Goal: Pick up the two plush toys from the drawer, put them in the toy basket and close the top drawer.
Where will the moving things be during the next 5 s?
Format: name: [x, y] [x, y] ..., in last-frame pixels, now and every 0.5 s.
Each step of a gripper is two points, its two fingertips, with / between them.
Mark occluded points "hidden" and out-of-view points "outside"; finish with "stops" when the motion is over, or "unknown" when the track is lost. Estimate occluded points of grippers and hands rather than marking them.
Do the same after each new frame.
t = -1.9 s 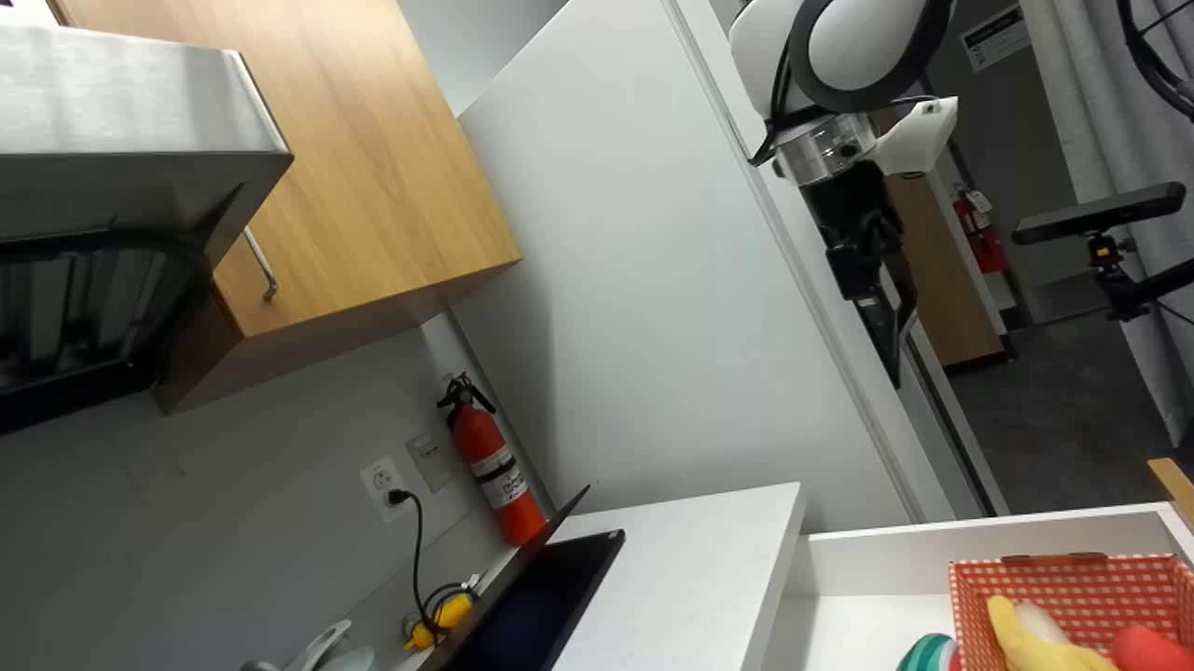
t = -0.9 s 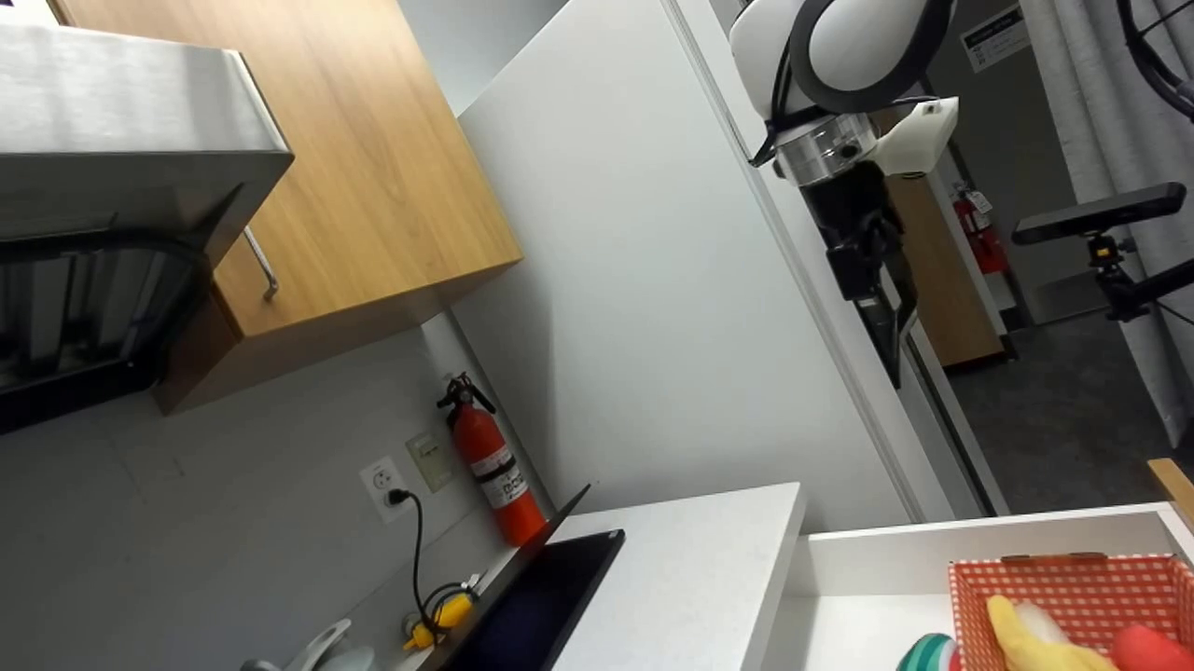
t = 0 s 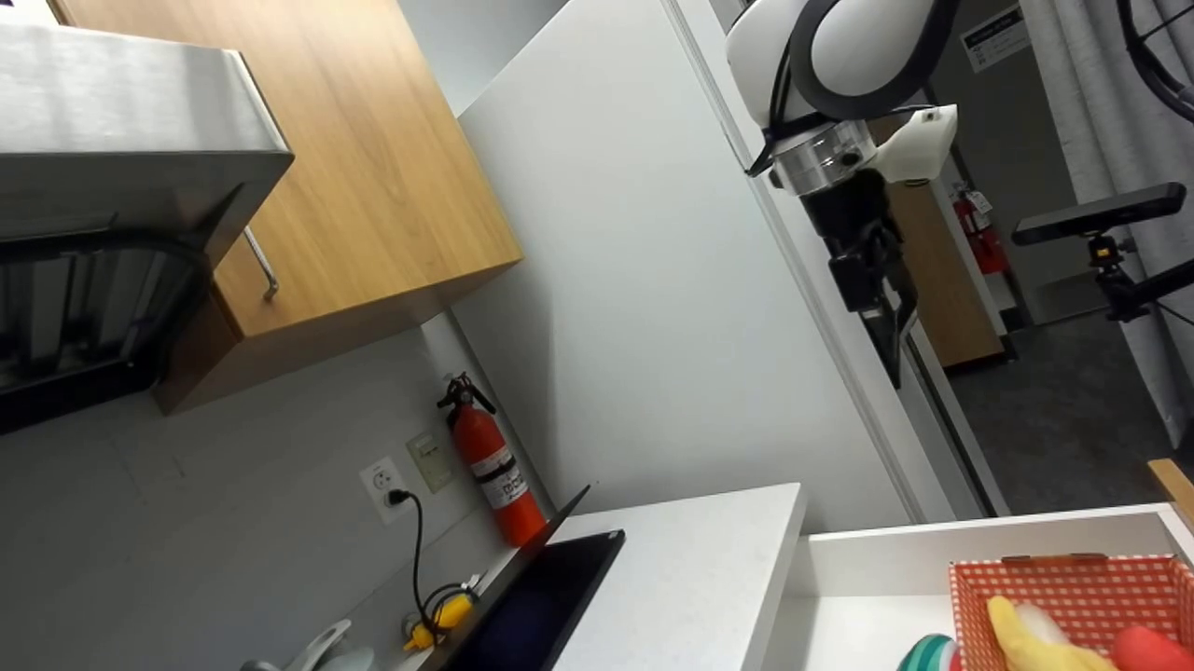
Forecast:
gripper: [903, 288]/[888, 329] [898, 324]/[890, 368] [928, 385]/[925, 436] [949, 465]/[968, 534] [916, 543]/[935, 630] [905, 564]/[919, 652] [897, 580]/[908, 666] [910, 603]/outside [931, 625]/outside [948, 668]/outside outside

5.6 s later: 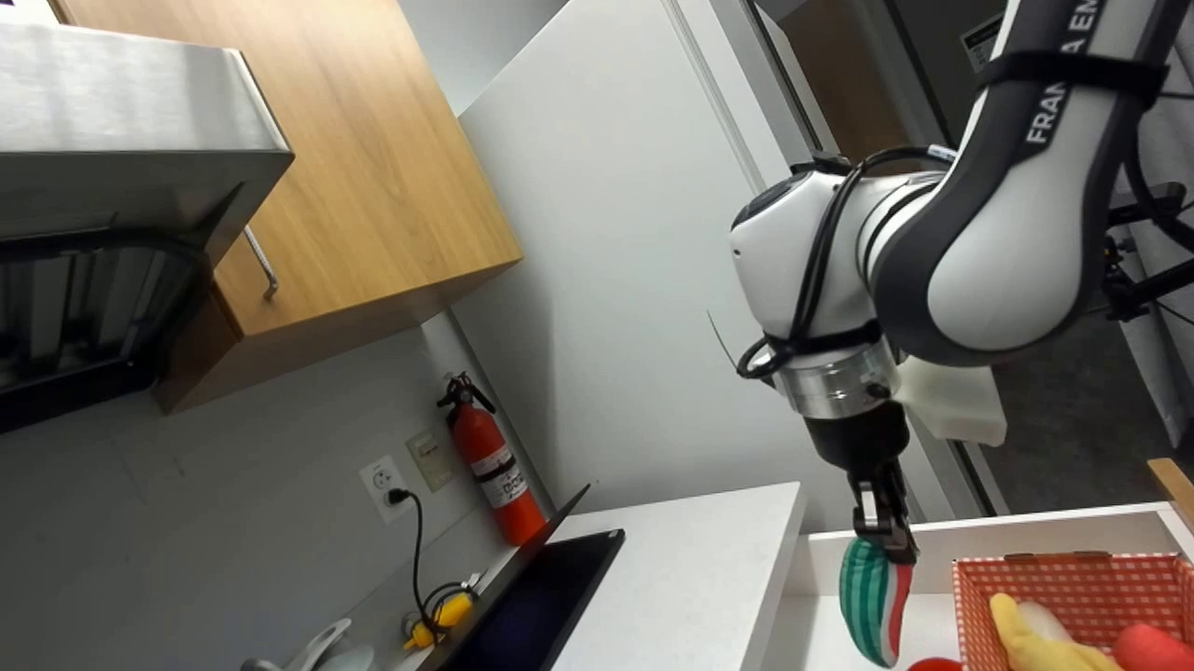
watermelon slice plush toy: [875, 600] [953, 549] [1047, 585] hidden hidden hidden hidden hidden hidden hidden hidden
gripper: [903, 551]/[904, 558] [971, 486]/[972, 492] [1077, 519]/[1081, 527] [1078, 525]/[1111, 583] [1044, 504]/[1091, 596] [996, 520]/[1030, 610] [960, 559]/[983, 652] [916, 599]/outside [894, 611]/outside stops

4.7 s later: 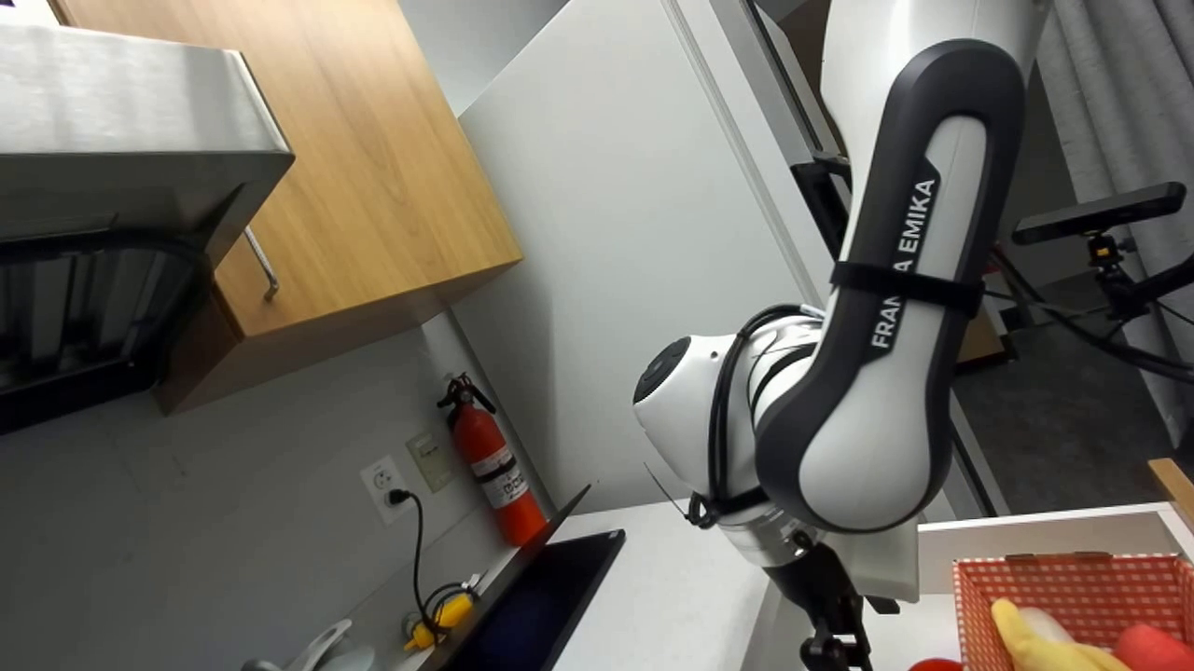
red plush fruit with green leaf: [937, 667] [937, 667] [937, 667] [937, 667] [937, 667] [937, 667] [937, 667] [937, 667] [933, 650] [931, 630] [961, 637]
gripper: [888, 612]/outside [888, 612]/outside [888, 613]/outside [904, 606]/outside [928, 622]/outside [933, 653]/outside outside outside [922, 656]/outside [912, 608]/[910, 623] [939, 615]/[936, 632]

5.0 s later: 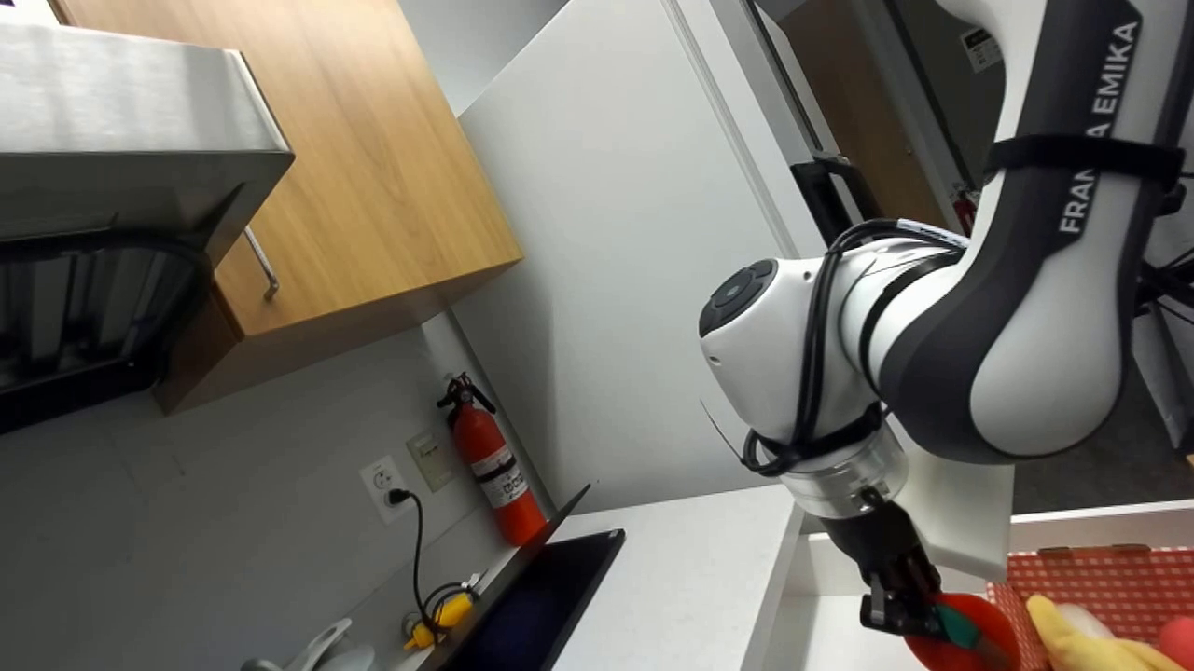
red plush fruit with green leaf: [961, 637] [978, 634] [1034, 634] [1092, 635] [1144, 637] [1163, 639] [1164, 639] [1164, 639] [1164, 639] [1151, 640] [1128, 640]
red checkered toy basket: [1099, 617] [1099, 617] [1099, 617] [1099, 617] [1099, 617] [1099, 617] [1099, 617] [1099, 617] [1099, 617] [1090, 617] [1074, 618]
gripper: [939, 615]/[936, 632] [950, 609]/[947, 626] [1012, 600]/[1009, 617] [1076, 607]/[1074, 637] [1082, 566]/[1072, 653] [1114, 545]/[1096, 645] [1177, 586]/outside outside outside outside outside

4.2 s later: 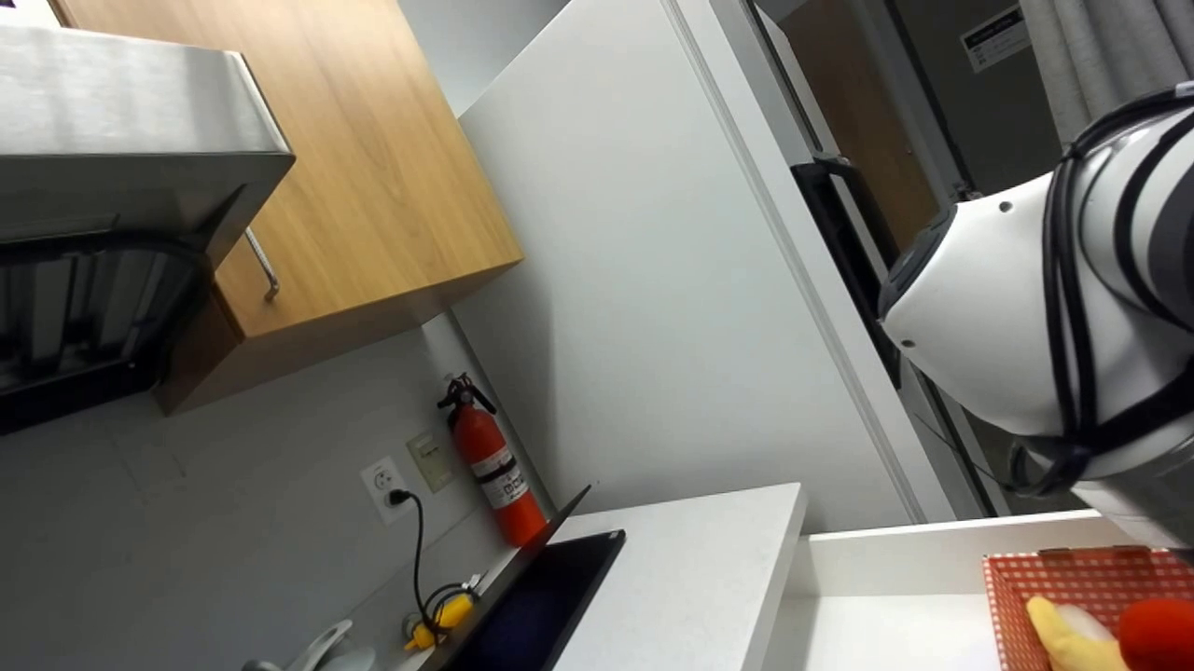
red plush fruit with green leaf: [1164, 639] [1142, 640] [1119, 641] [1080, 641] [1016, 641] [982, 641] [970, 641] [970, 641] [970, 641] [968, 641] [923, 641]
red checkered toy basket: [1099, 617] [1083, 618] [1068, 618] [1037, 619] [981, 619] [950, 619] [938, 619] [938, 619] [938, 619] [935, 619] [892, 620]
white drawer with wooden front: [1006, 595] [998, 595] [990, 595] [972, 595] [936, 596] [915, 598] [907, 598] [907, 598] [907, 598] [903, 598] [870, 600]
gripper: outside outside outside outside outside [1096, 667]/[1096, 668] [1071, 637]/[1070, 638] outside outside outside [1077, 668]/[1077, 669]

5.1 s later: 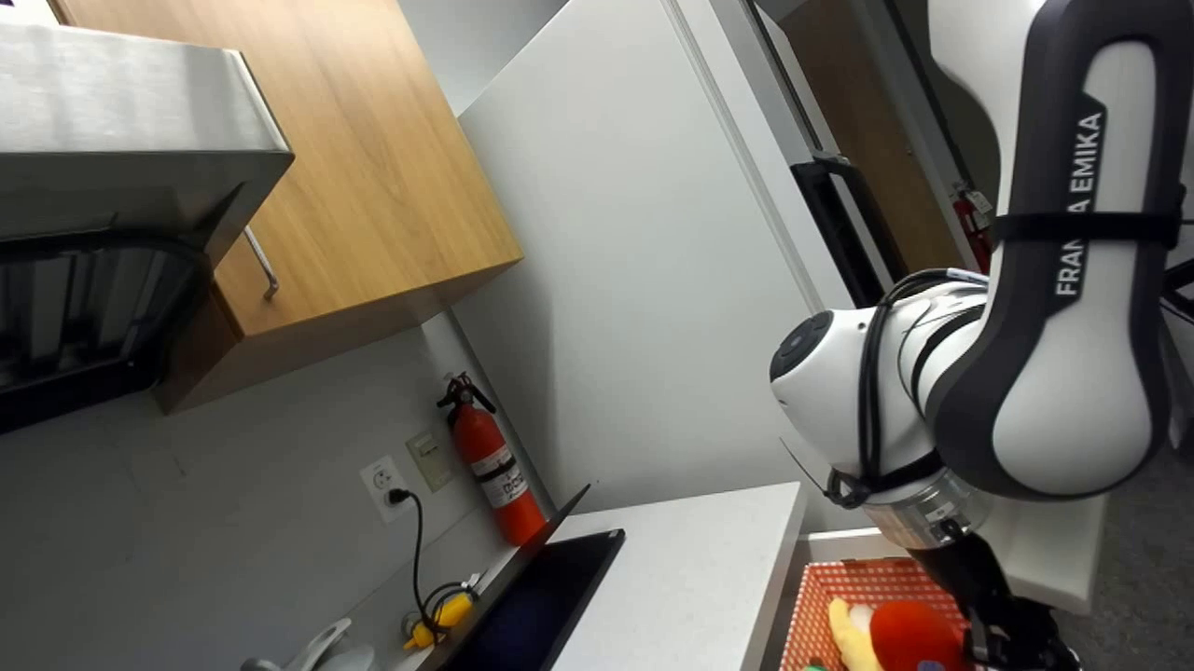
red plush fruit with green leaf: [916, 641] [867, 639] [818, 638] stops
red checkered toy basket: [886, 621] [848, 621] [809, 621] stops
white drawer with wooden front: [866, 600] [835, 601] [804, 602] stops
gripper: [1065, 667]/[1065, 668] [964, 657]/[964, 658] [918, 654]/[918, 655] [918, 654]/[918, 655] [915, 648]/[915, 649] [941, 648]/[941, 649] [996, 661]/[996, 662] outside outside outside outside

